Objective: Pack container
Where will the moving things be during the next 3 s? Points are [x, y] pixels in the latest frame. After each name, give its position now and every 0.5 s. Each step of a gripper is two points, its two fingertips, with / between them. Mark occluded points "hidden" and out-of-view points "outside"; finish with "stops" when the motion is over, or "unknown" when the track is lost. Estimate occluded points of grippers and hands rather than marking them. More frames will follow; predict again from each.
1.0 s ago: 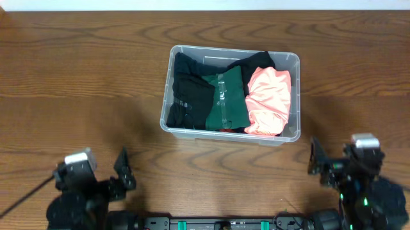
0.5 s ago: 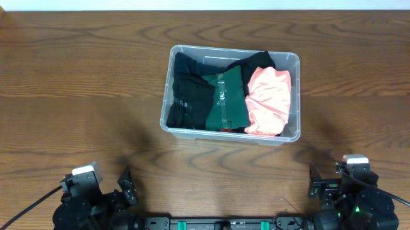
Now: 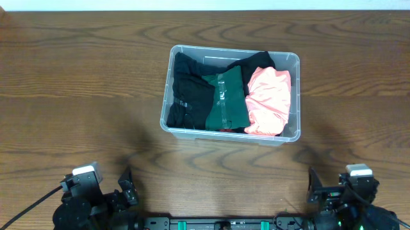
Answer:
robot's left gripper: [90, 176]/[128, 168] [90, 176]/[128, 169] [90, 176]/[128, 169] [90, 176]/[128, 169] [103, 146]/[136, 140] [106, 132]/[139, 128] [106, 132]/[139, 127]
robot's right gripper: [310, 166]/[350, 164] [295, 127]/[331, 123] [290, 130]/[324, 126] stops

